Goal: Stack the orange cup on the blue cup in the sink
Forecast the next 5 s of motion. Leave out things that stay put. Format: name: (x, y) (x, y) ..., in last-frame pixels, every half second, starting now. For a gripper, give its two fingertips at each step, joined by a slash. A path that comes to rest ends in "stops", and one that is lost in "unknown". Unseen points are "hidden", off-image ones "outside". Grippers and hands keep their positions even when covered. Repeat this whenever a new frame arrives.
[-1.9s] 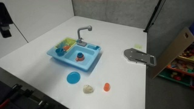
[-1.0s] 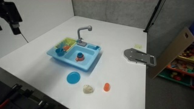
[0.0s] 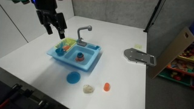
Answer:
gripper: (63, 39)/(52, 35) (81, 51)/(72, 45) (94, 64)/(86, 56) (98, 71)/(92, 62) (99, 71)/(94, 61) (106, 74)/(100, 63) (110, 83)/(104, 71) (109, 89)/(105, 77) (109, 90)/(106, 78) (109, 91)/(106, 79) (108, 91)/(106, 83)

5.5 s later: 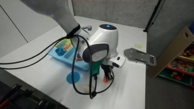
orange cup: (106, 79) (101, 66) (93, 56) (86, 52) (83, 52) (81, 51) (78, 49) (78, 49) (80, 50) stops
gripper: (108, 81)/(106, 76) (102, 67)/(101, 63) (95, 57)/(93, 53) (85, 52)/(83, 49) (85, 53)/(83, 50) (82, 52)/(79, 49) (79, 50)/(76, 48) (80, 49)/(78, 47) (82, 50)/(79, 48) stops

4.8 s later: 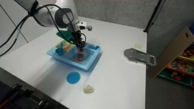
gripper: (82, 51)/(79, 49) (82, 51)/(79, 50) (81, 52)/(79, 50) (81, 53)/(78, 51) (81, 52)/(78, 51) (81, 52)/(78, 51) (81, 52)/(79, 51) (82, 52)/(79, 51) (83, 53)/(78, 50) (83, 52)/(77, 49) (83, 49)/(75, 46)

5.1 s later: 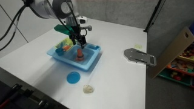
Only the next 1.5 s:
gripper: (83, 48)/(75, 45) (81, 41)/(72, 38) (73, 31)/(62, 29) (58, 19)/(44, 17)

